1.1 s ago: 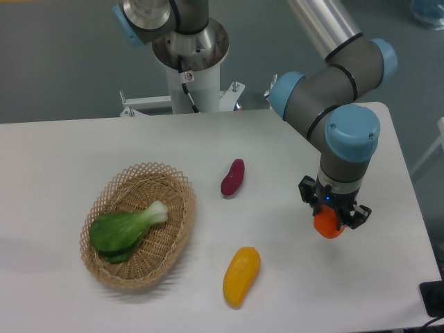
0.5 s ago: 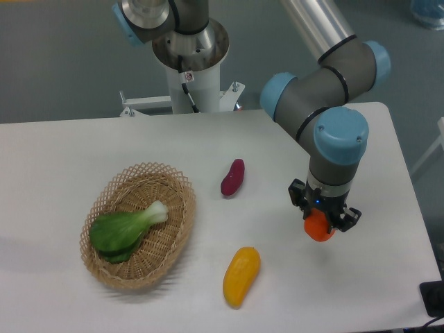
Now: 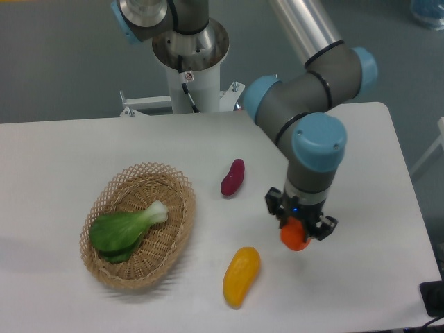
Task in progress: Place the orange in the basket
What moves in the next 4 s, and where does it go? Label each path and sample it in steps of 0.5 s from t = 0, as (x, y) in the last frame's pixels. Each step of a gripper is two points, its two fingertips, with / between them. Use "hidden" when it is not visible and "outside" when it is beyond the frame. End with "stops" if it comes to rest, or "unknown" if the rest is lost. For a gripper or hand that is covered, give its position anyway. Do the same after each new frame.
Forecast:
orange: (296, 235) (241, 248) (177, 253) (146, 260) (145, 259) stops
gripper: (308, 237)/(287, 225) (255, 250)/(235, 239) (184, 256)/(164, 243) (152, 264)/(133, 250) (158, 267)/(126, 243) (221, 271)/(183, 251) (305, 245)/(266, 228) (346, 217)/(309, 196) (345, 216)/(308, 195)

